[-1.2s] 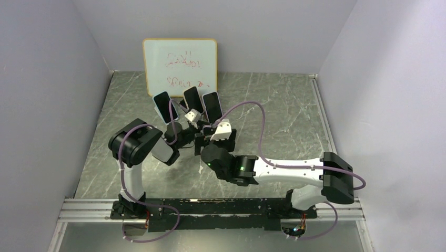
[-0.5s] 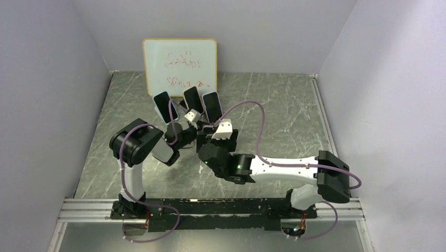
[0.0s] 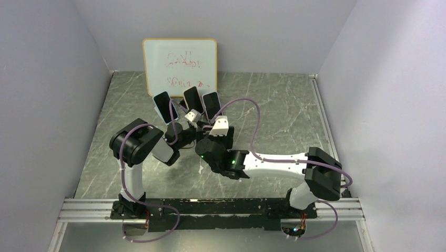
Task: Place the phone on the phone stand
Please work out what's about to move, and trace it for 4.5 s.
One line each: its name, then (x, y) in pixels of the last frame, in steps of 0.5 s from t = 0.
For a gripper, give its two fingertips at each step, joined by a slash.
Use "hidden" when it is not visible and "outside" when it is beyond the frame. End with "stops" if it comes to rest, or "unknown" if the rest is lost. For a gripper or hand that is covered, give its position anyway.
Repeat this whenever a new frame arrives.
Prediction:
black phone: (215, 136) (220, 133) (230, 131) (244, 125) (243, 121) (242, 116) stops
robot's left gripper: (211, 124)/(220, 132) (209, 125)/(219, 133) (207, 120)/(218, 128) (204, 117)/(216, 127) (202, 118)/(214, 127) (200, 116)/(213, 125) (200, 116)/(213, 125) (199, 113)/(213, 123) (188, 104)/(205, 112) (174, 98)/(192, 102)
robot's right gripper: (201, 133)/(222, 132) (204, 129)/(222, 129) (218, 127)/(236, 127) (231, 122)/(249, 122) (234, 116)/(251, 115) (236, 108)/(252, 107) (233, 105)/(252, 103) (233, 100)/(253, 98) (244, 111)/(264, 110) (250, 112)/(269, 114)

